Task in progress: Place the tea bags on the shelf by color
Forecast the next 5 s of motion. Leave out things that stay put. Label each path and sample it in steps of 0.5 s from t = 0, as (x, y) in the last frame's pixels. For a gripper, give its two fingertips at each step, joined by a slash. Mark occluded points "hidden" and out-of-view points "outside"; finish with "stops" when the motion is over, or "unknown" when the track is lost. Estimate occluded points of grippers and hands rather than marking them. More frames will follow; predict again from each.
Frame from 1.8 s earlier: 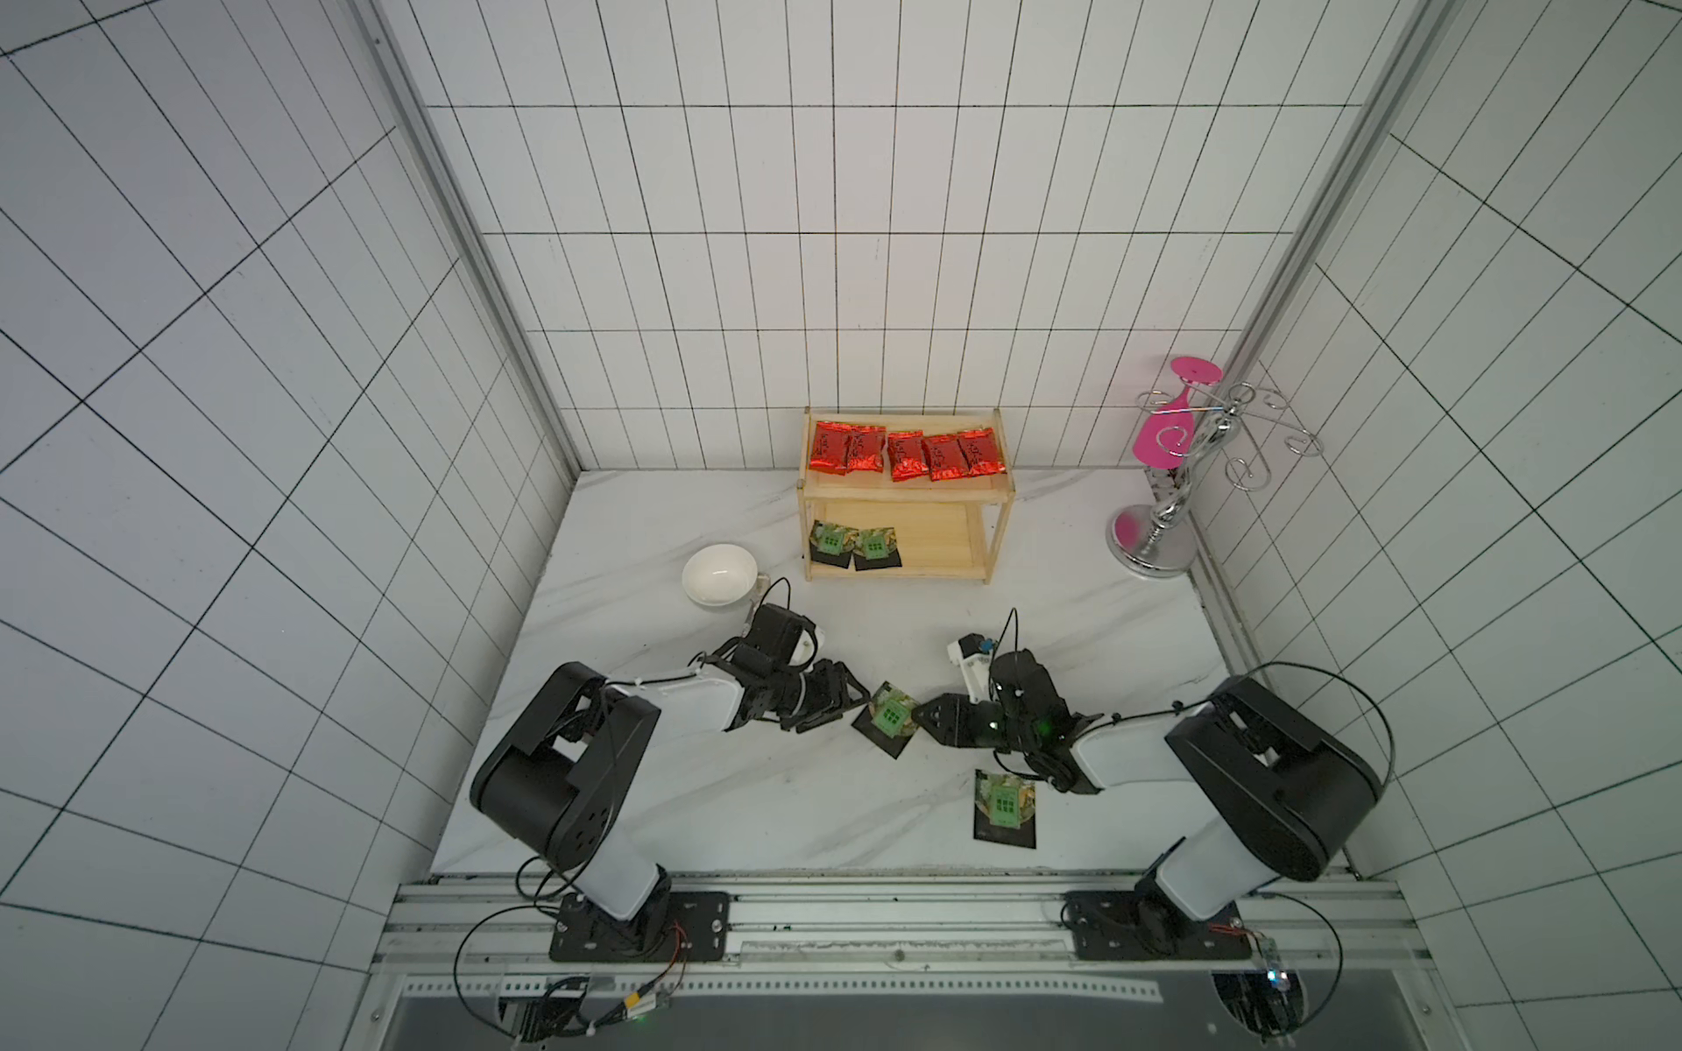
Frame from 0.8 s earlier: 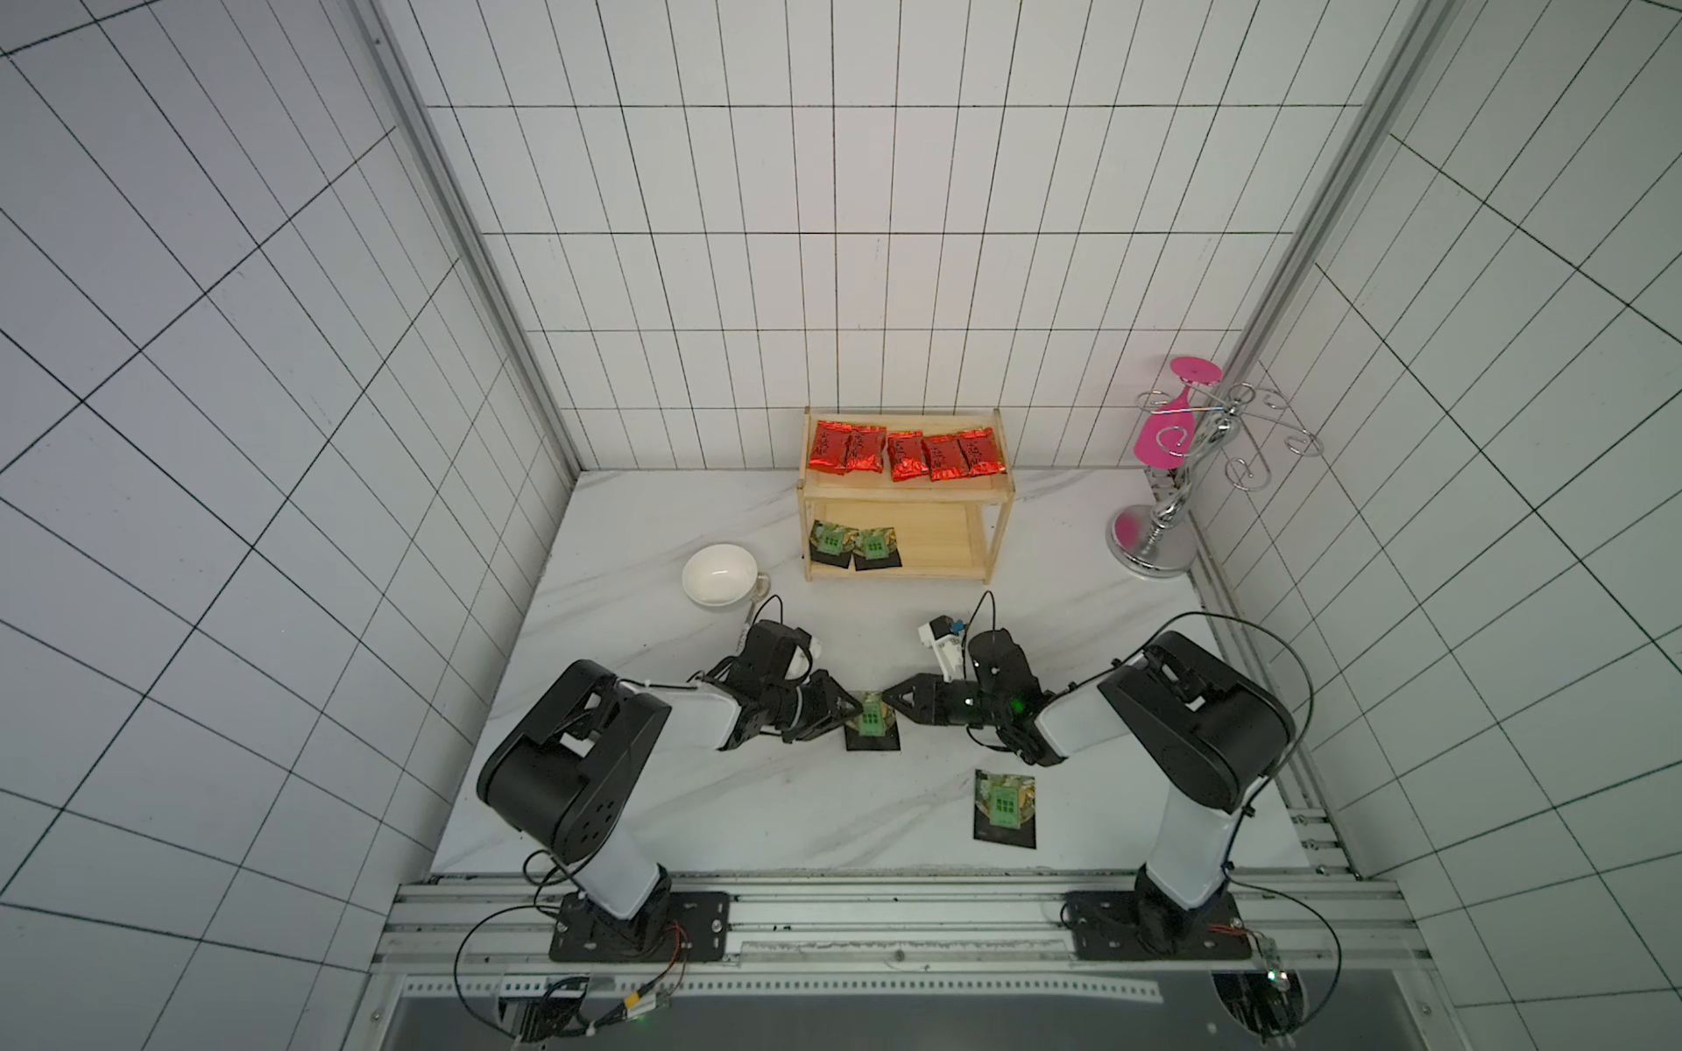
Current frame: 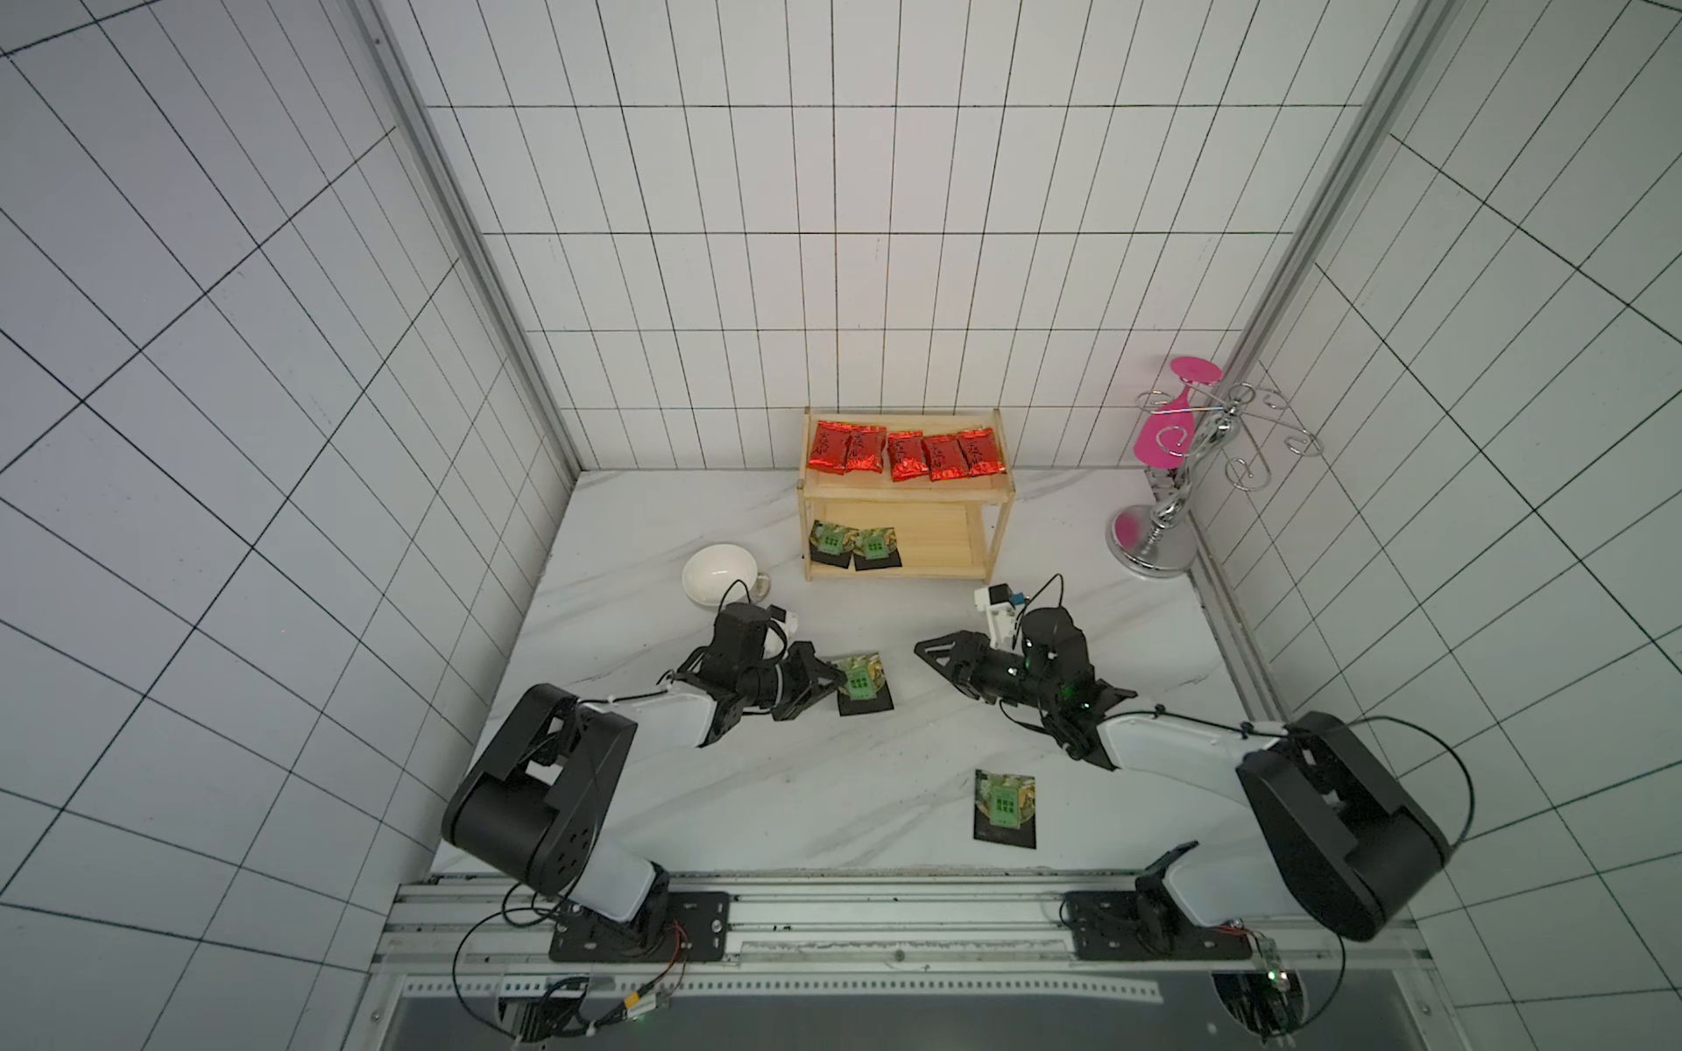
green tea bag: (862, 683) (891, 617) (898, 614) (901, 612) (905, 589) (910, 558) (913, 543) stops
robot's left gripper: (846, 679)/(846, 678) (876, 612)/(876, 612) (881, 609)/(881, 608) (884, 610)/(884, 610) (866, 619)/(884, 597) (803, 612)/(825, 590) (782, 625)/(804, 602) stops
robot's right gripper: (916, 648)/(926, 657) (922, 636)/(929, 660) (913, 627)/(914, 637) (907, 632)/(907, 633) (915, 626)/(915, 626) (916, 575)/(916, 575) (919, 553)/(919, 553) stops

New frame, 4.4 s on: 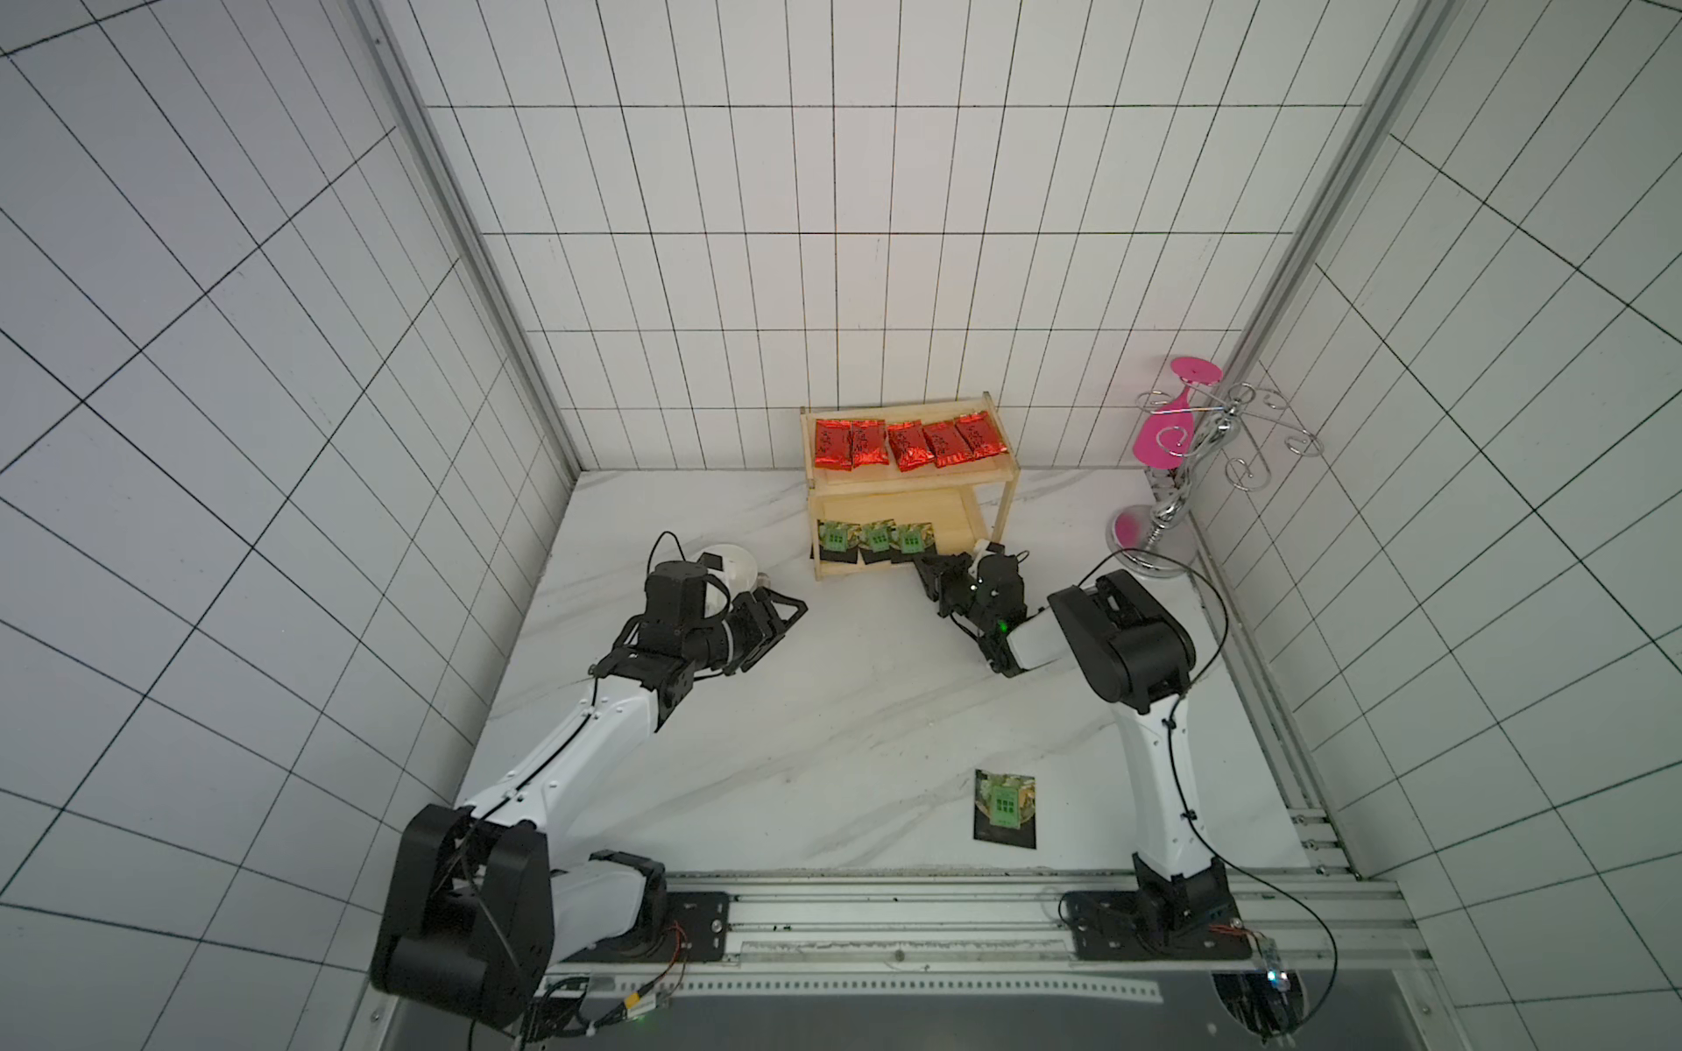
robot's left gripper: (783, 630)/(804, 607) (783, 630)/(805, 607) (785, 631)/(806, 608) (785, 632)/(806, 609) (783, 632)/(805, 609) (783, 632)/(805, 609) (784, 632)/(805, 609) (784, 632)/(805, 609) (784, 633)/(805, 610) (784, 632)/(805, 609) (804, 657)/(835, 641)
robot's right gripper: (918, 553)/(918, 557) (917, 549)/(917, 550) (918, 549)/(918, 549) (920, 535)/(920, 536) (923, 525)/(927, 533) (928, 536)/(934, 544) (934, 539)/(939, 545) (936, 538)/(941, 542) (932, 533)/(942, 543) (931, 533)/(948, 547) (941, 633)/(966, 640)

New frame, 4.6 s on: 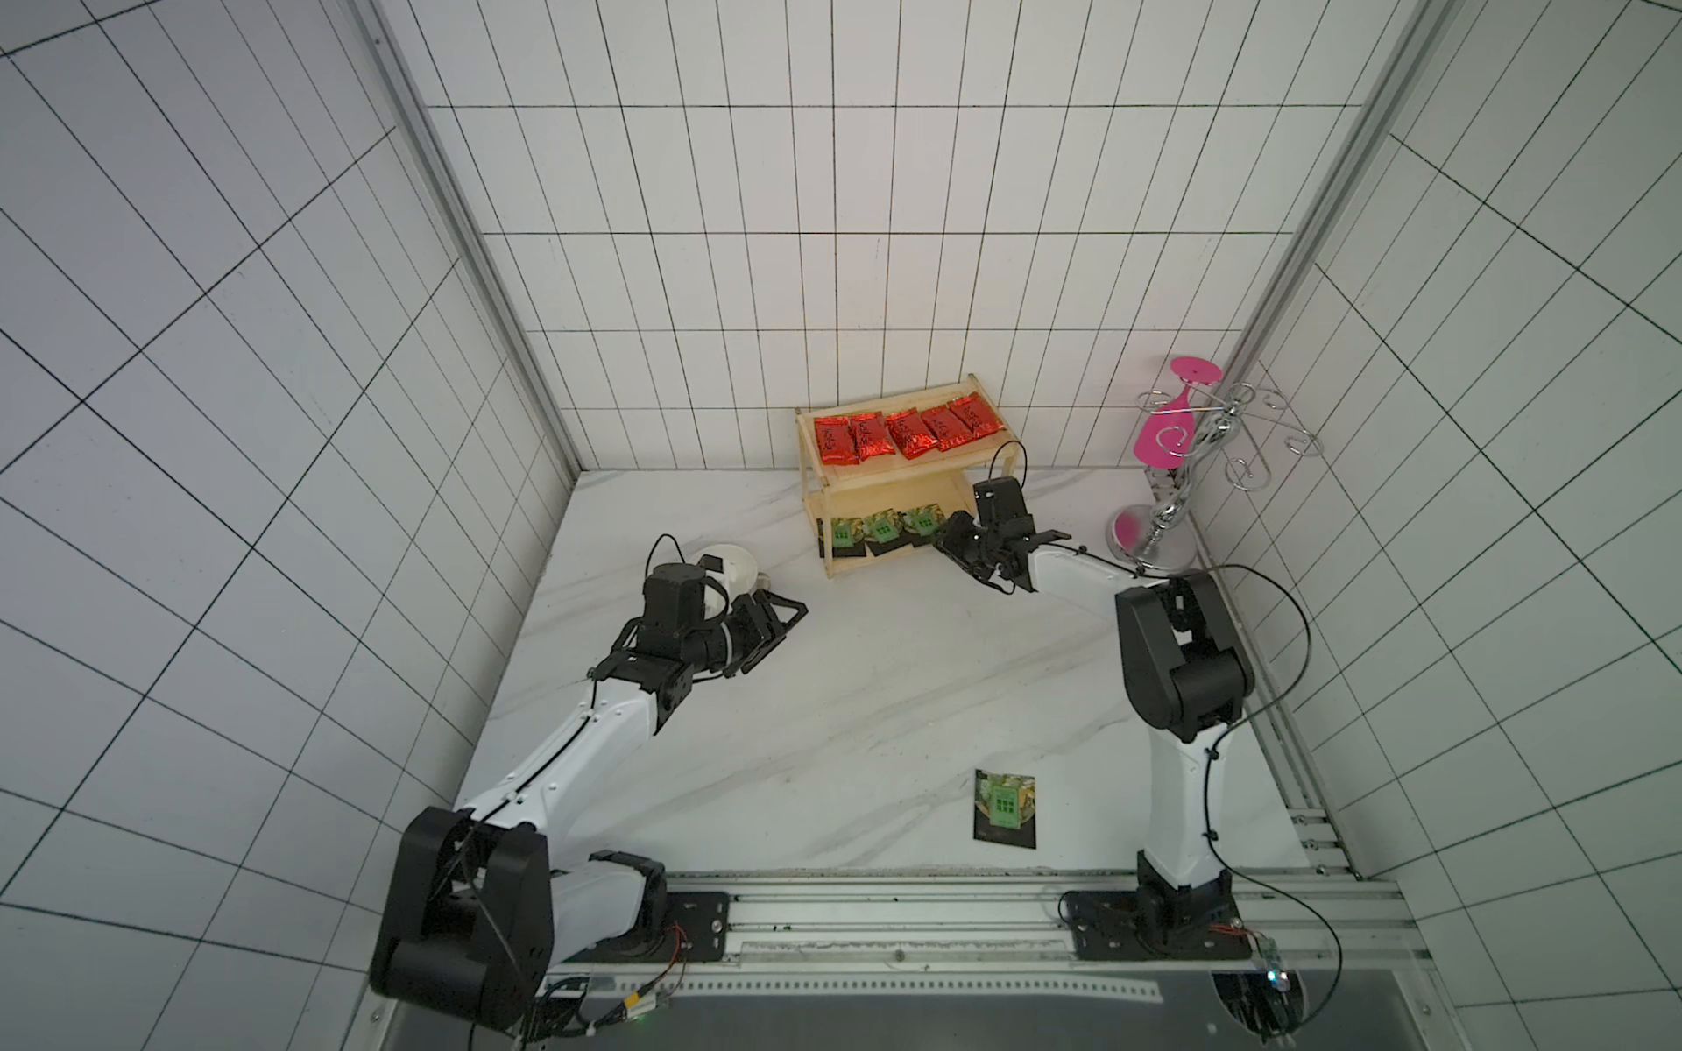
green tea bag: (1004, 807) (1004, 807) (1004, 807) (1004, 807) (957, 751) (920, 723) (920, 720) (920, 720) (915, 713) (911, 677) (916, 628)
robot's left gripper: (784, 632)/(805, 609) (813, 665)/(846, 652) (830, 676)/(867, 668) (830, 680)/(867, 672) (825, 684)/(860, 674) (833, 706)/(865, 695) (859, 731)/(888, 722) (893, 714)/(916, 707) (903, 713)/(905, 712) (897, 671)/(897, 670) (902, 618)/(902, 618)
robot's right gripper: (932, 534)/(950, 548) (953, 675)/(981, 679) (986, 787)/(1020, 783) (983, 814)/(1021, 808) (938, 752)/(969, 750) (908, 701)/(929, 702) (926, 700)/(930, 701) (930, 702)/(933, 702) (929, 698)/(932, 700) (947, 651)/(958, 661) (949, 627)/(951, 658)

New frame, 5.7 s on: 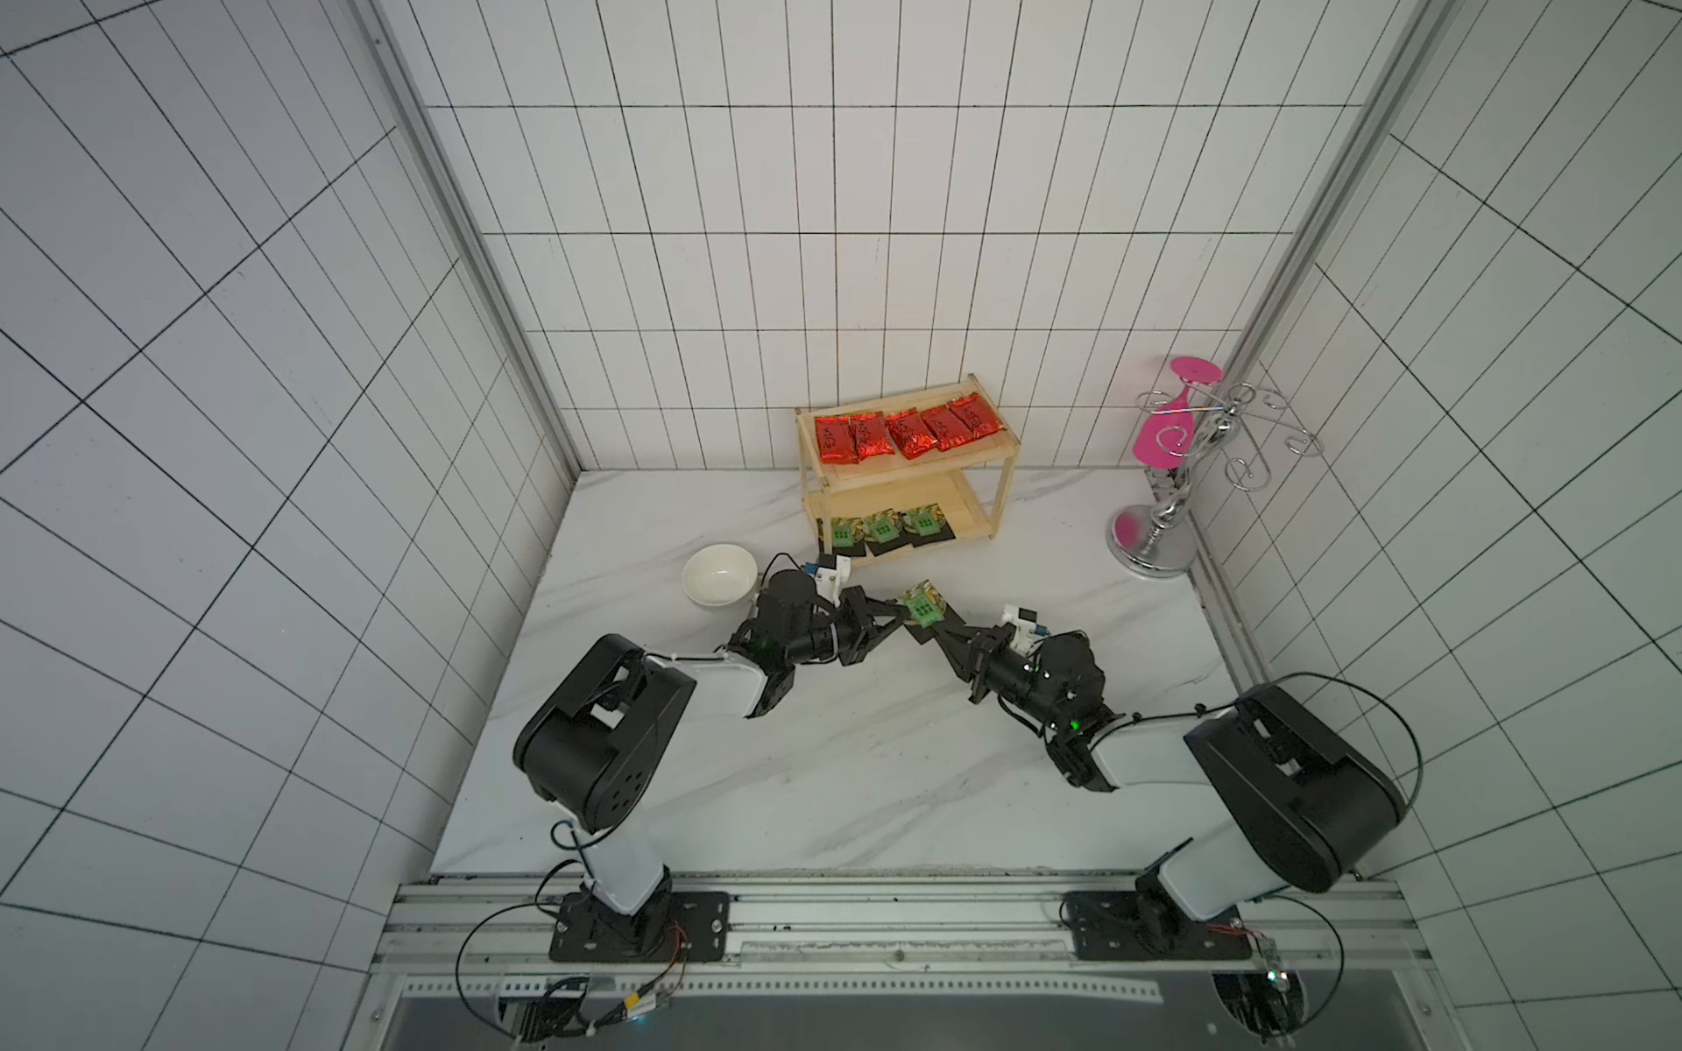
green tea bag: (925, 610) (922, 615) (925, 615) (925, 615) (925, 615) (927, 617) (933, 601) (940, 581) (947, 560) (961, 522) (966, 506)
robot's left gripper: (908, 612)/(908, 612) (908, 616)/(908, 616) (908, 615)/(908, 615) (909, 616)/(909, 616) (909, 616)/(909, 615) (910, 616)/(910, 616) (910, 617)/(911, 616) (898, 621)/(907, 603) (862, 621)/(875, 604) (846, 628)/(861, 612) (843, 627)/(857, 610)
robot's right gripper: (932, 625)/(932, 626) (940, 628)/(939, 633) (941, 631)/(941, 631) (943, 631)/(943, 636) (946, 629)/(946, 635) (944, 629)/(944, 636) (945, 630)/(945, 631) (952, 619)/(952, 619) (967, 563)/(967, 563) (985, 525)/(985, 526) (981, 515)/(981, 516)

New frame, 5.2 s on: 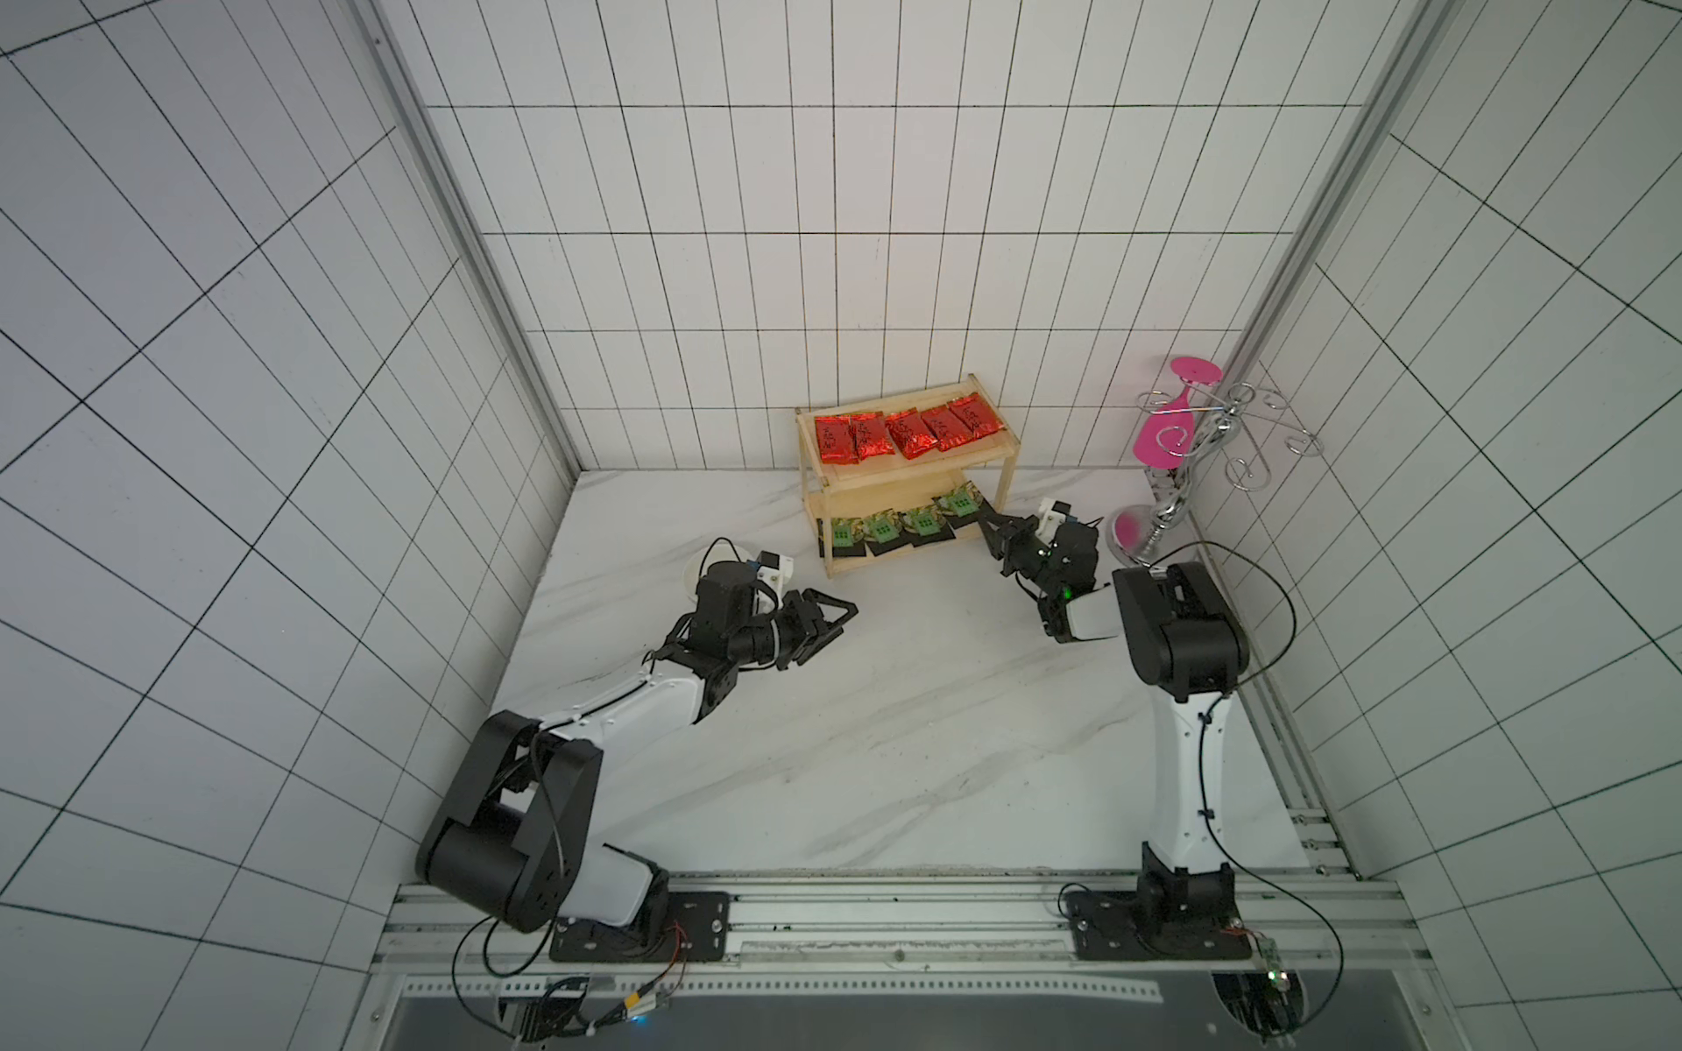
robot's left gripper: (841, 626)/(856, 609) (839, 625)/(853, 608) (838, 626)/(852, 608) (836, 626)/(850, 608) (835, 625)/(849, 607) (833, 624)/(847, 606) (833, 623)/(846, 605) (789, 603)/(811, 587) (642, 601)/(704, 581) (635, 629)/(699, 618) (641, 594)/(703, 586)
robot's right gripper: (980, 512)/(980, 512) (982, 511)/(982, 512) (981, 512)/(981, 513) (980, 510)/(980, 511) (979, 510)/(978, 519) (980, 505)/(981, 524) (982, 513)/(988, 542) (979, 538)/(1006, 564) (1095, 586)/(1158, 599) (1123, 617)/(1185, 631) (1120, 616)/(1180, 632)

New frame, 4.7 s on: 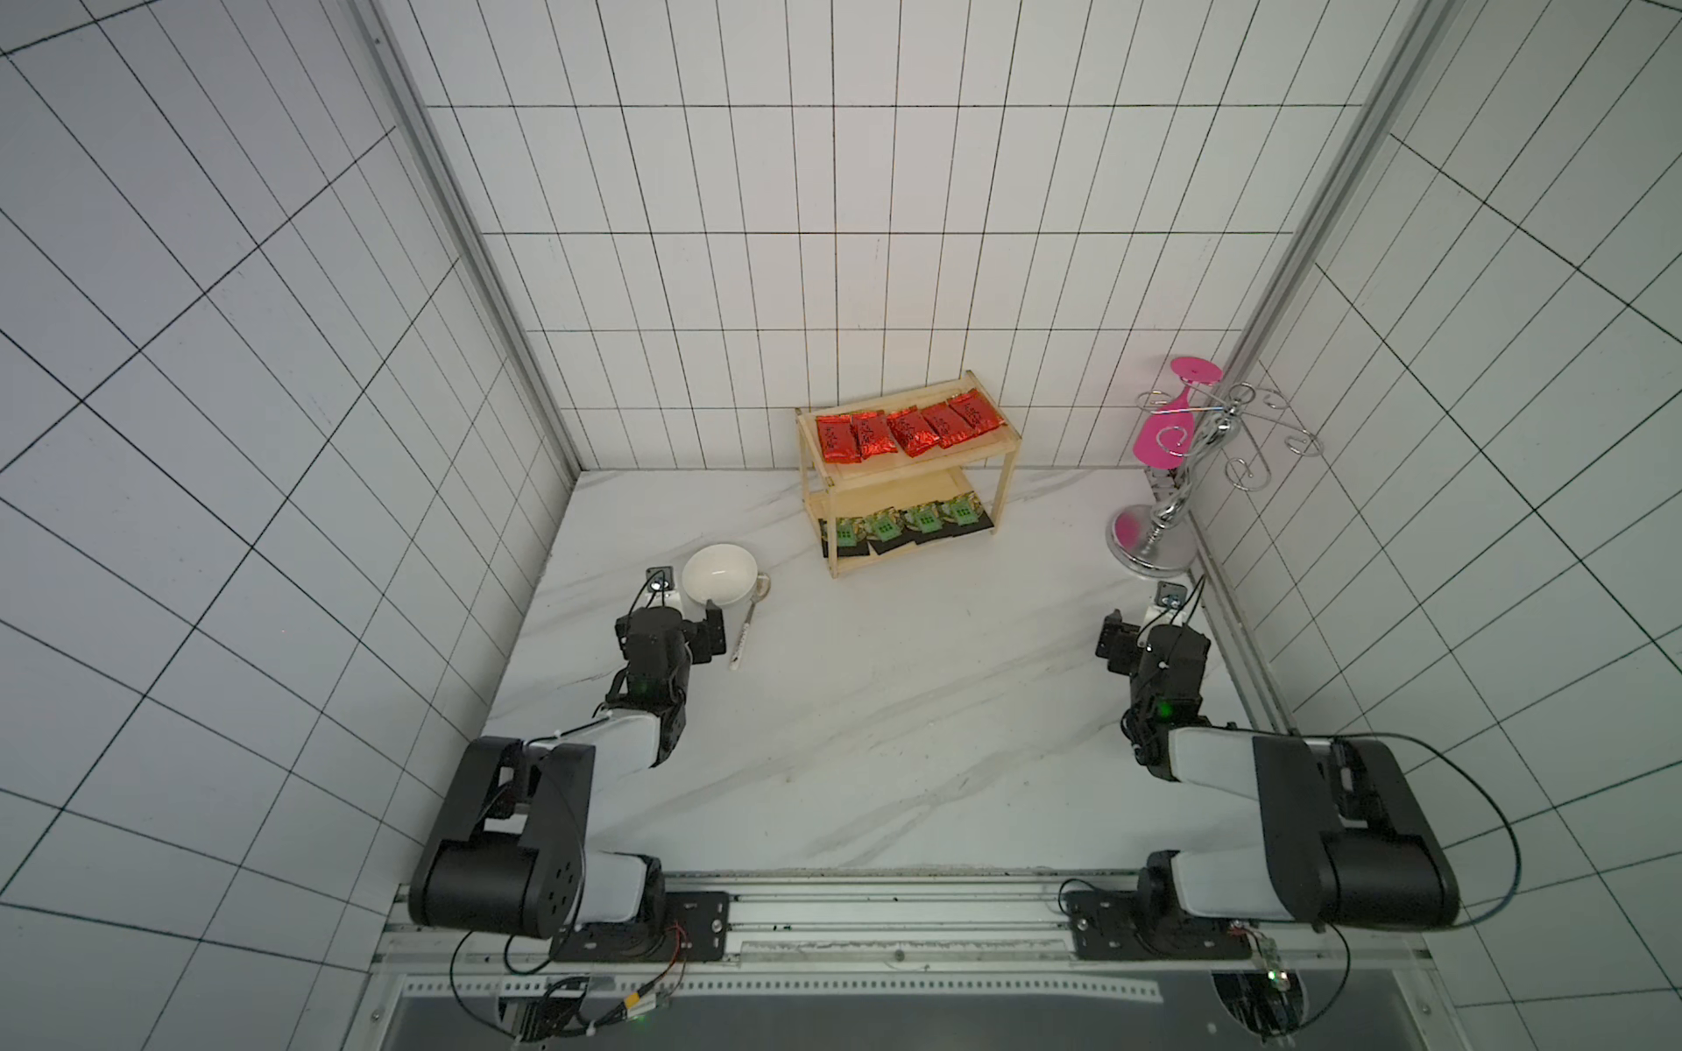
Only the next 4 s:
robot's left gripper: (644, 612)/(707, 605) (640, 594)/(701, 586) (626, 598)/(687, 582) (614, 600)/(674, 579) stops

